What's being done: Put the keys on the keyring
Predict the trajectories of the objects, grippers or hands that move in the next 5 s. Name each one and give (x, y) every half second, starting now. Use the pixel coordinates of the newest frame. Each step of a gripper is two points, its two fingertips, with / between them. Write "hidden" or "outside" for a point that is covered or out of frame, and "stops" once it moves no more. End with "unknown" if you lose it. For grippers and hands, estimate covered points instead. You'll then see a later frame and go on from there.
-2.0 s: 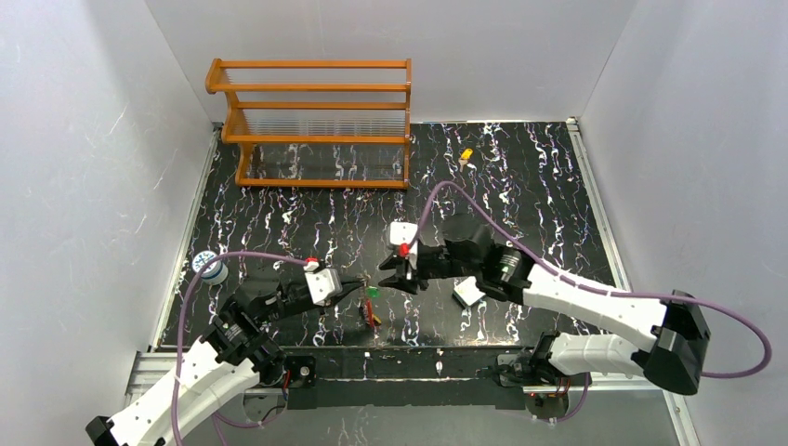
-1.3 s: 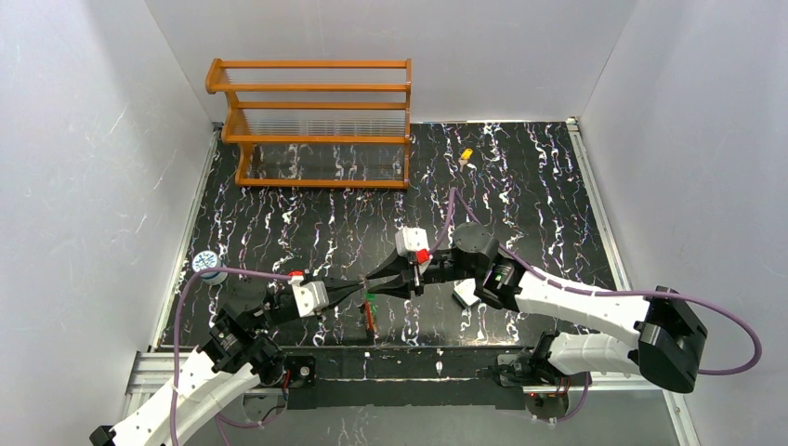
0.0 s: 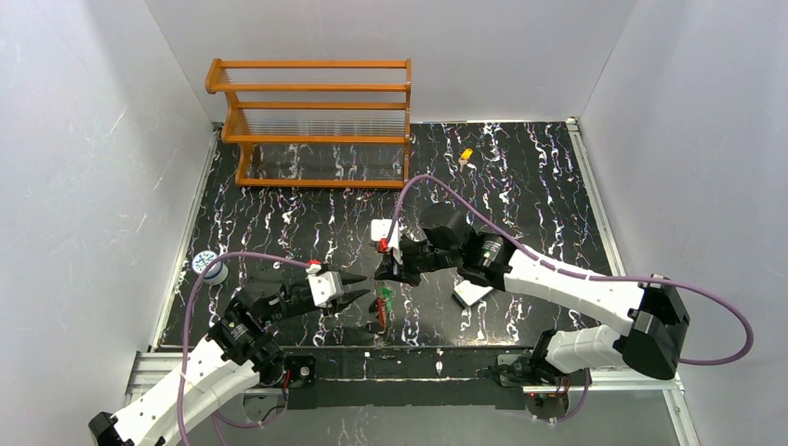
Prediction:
large keyring with red grip: (380, 310) (380, 312) (379, 313) (378, 314) (374, 313) (369, 310) (366, 309) (360, 310) (359, 314) (356, 295) (353, 276)
key with green tag: (387, 293) (386, 298) (386, 302) (385, 306) (378, 299) (370, 294) (367, 291) (366, 295) (365, 296) (360, 278) (354, 262)
robot's left gripper: (368, 281)/(371, 289) (369, 280)/(371, 287) (372, 285)/(373, 288) (374, 288)/(374, 289) (371, 287)/(371, 287) (363, 283)/(363, 283) (361, 281)/(361, 281) (362, 282)/(362, 282) (363, 286)/(363, 286) (361, 279)/(361, 279) (343, 245)/(343, 245)
robot's right gripper: (374, 276)/(374, 276) (376, 284)/(376, 284) (373, 287)/(373, 287) (371, 288)/(371, 288) (372, 284)/(373, 269) (371, 282)/(372, 266) (367, 291)/(366, 277) (366, 284)/(366, 284) (365, 287)/(365, 284) (380, 291)/(385, 258) (391, 281)/(402, 246)

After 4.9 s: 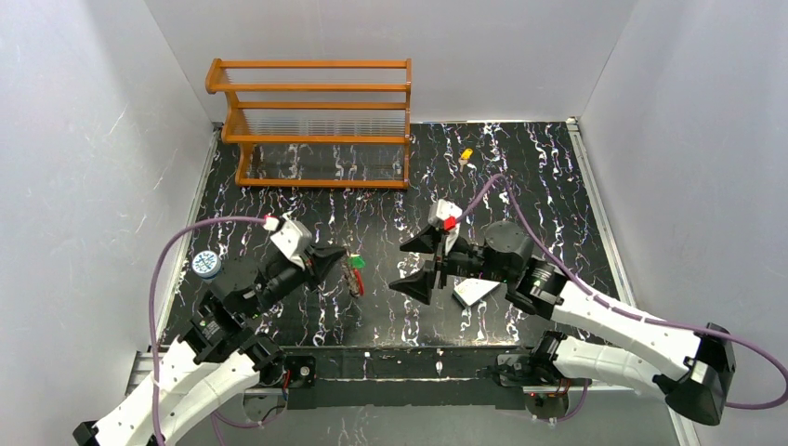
large keyring with red grip: (353, 276) (353, 273) (353, 271) (365, 266) (372, 265) stops
key with yellow tag: (465, 158) (465, 158) (465, 158) (465, 158) hidden hidden hidden hidden hidden (426, 260) (426, 271)
key with green tag: (356, 261) (341, 268) (327, 275) (329, 269) (334, 265) (334, 265) (334, 265) (334, 265) (334, 265) (334, 265) hidden
robot's left gripper: (346, 248)/(346, 248) (328, 253)/(328, 253) (346, 243)/(346, 243) (358, 219)/(383, 216) (331, 221)/(357, 208) (315, 232)/(342, 223) (309, 250)/(337, 242) (308, 254)/(337, 245) (308, 254)/(336, 245) (318, 259)/(343, 248) (339, 266)/(357, 254)
robot's right gripper: (389, 283)/(399, 247) (395, 266)/(414, 238) (411, 235)/(438, 227) (437, 201)/(466, 205) (445, 196)/(471, 205) (455, 167)/(475, 172) (460, 154)/(477, 157) (458, 156)/(467, 157) (453, 180)/(461, 180) (428, 241)/(435, 240) (425, 263)/(434, 262)

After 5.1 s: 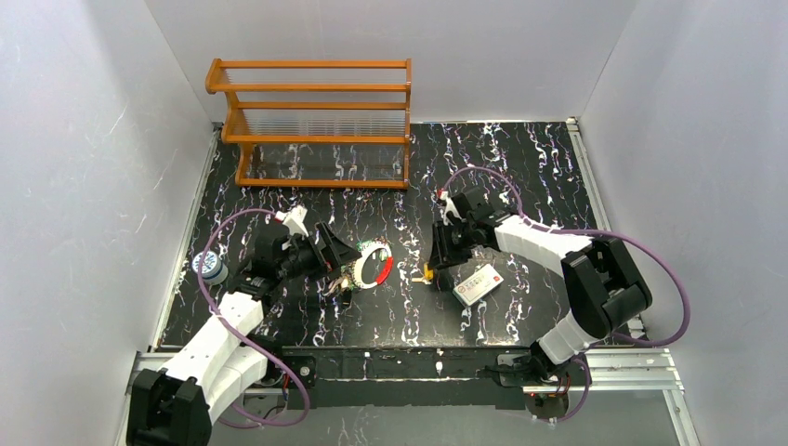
robot's left gripper: (343, 265)/(360, 253) (346, 264)/(362, 252) (346, 264)/(362, 252) (347, 267)/(362, 255) (347, 269)/(362, 257) (347, 270)/(362, 257) (347, 270)/(361, 258) (346, 271)/(361, 258) (325, 269)/(350, 257) (305, 260)/(335, 254) (298, 256)/(328, 252)
robot's right gripper: (428, 267)/(437, 267) (429, 278)/(440, 278) (426, 271)/(439, 270) (430, 282)/(435, 282) (431, 282)/(438, 281) (422, 282)/(429, 280) (420, 286)/(425, 284) (421, 285)/(426, 283) (403, 264)/(418, 258) (381, 236)/(392, 233) (378, 236)/(389, 233)

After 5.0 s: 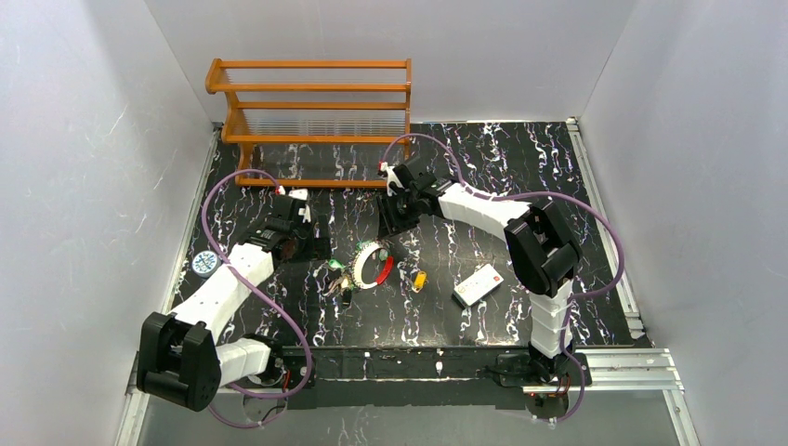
large keyring with red grip: (372, 265) (372, 265) (372, 265) (372, 265) (373, 267) (371, 278) (371, 284) (374, 286) (375, 286) (376, 286) (357, 292)
key with green tag: (334, 265) (334, 265) hidden hidden hidden hidden hidden hidden hidden (348, 267) (333, 288)
robot's left gripper: (298, 256)/(328, 252) (312, 256)/(338, 253) (323, 259)/(346, 258) (325, 259)/(348, 259) (326, 260)/(349, 260) (327, 260)/(350, 260) (333, 264)/(354, 265) (345, 302)/(362, 295) (350, 305)/(364, 297) (343, 302)/(358, 295) (324, 280)/(346, 276)
robot's right gripper: (378, 237)/(388, 234) (375, 256)/(384, 253) (385, 233)/(397, 231) (383, 234)/(388, 233) (387, 242)/(392, 241) (393, 260)/(395, 260) (391, 268)/(399, 269) (394, 274)/(408, 269) (393, 279)/(403, 272) (400, 269)/(400, 269) (376, 275)/(376, 275)

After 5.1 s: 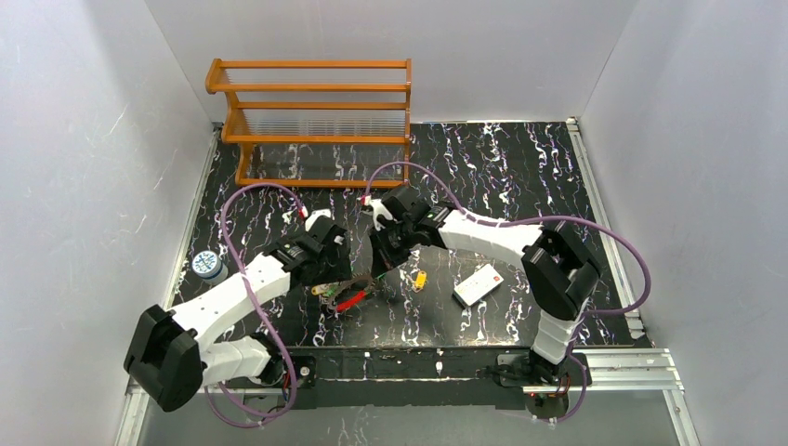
large keyring with red grip: (353, 293) (368, 282) (368, 287) (367, 286) (366, 281) (366, 281) (366, 280) (366, 279) (367, 275) (374, 262) (379, 264)
key with green tag: (330, 292) hidden hidden (353, 260) (366, 252) (366, 253) (366, 253) (366, 253) (371, 254) (389, 260) (389, 261)
robot's left gripper: (325, 278)/(346, 274) (347, 301)/(360, 298) (344, 299)/(355, 296) (336, 283)/(343, 281) (334, 267)/(345, 266) (340, 265)/(357, 262) (361, 259)/(372, 258) (363, 258)/(374, 258) (358, 254)/(370, 255) (352, 244)/(367, 252) (352, 242)/(364, 259)
robot's right gripper: (374, 274)/(374, 274) (387, 260)/(387, 260) (398, 265)/(409, 263) (403, 265)/(412, 263) (398, 267)/(407, 264) (392, 272)/(401, 267) (388, 276)/(396, 271) (392, 279)/(395, 277) (394, 275)/(394, 275) (391, 231)/(391, 231) (389, 230)/(389, 230)

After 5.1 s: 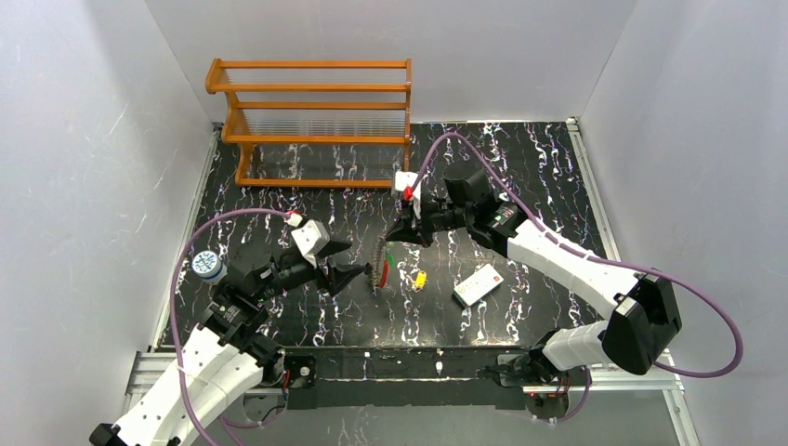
large keyring with red grip: (380, 265) (385, 286) (378, 288) (379, 291) (379, 292) (379, 292) (376, 291) (367, 293) (358, 301) stops
key with green tag: (389, 261) (389, 281) (384, 281) (383, 284) (383, 285) (383, 285) (381, 284) (373, 284) (368, 287) stops
robot's left gripper: (354, 246)/(365, 264) (361, 254)/(366, 265) (367, 253)/(372, 262) (370, 255)/(374, 265) (372, 260)/(374, 266) (374, 261)/(375, 264) (374, 266)/(374, 266) (358, 268)/(358, 268) (356, 276)/(356, 276) (359, 279)/(359, 279) (361, 281)/(361, 281)
robot's right gripper: (385, 237)/(385, 237) (378, 258)/(378, 258) (377, 262)/(377, 262) (376, 264)/(376, 264) (376, 264)/(376, 264) (376, 265)/(376, 265) (378, 274)/(375, 254) (381, 270)/(386, 233) (390, 253)/(417, 237) (416, 273)/(439, 265) (422, 285)/(432, 281)

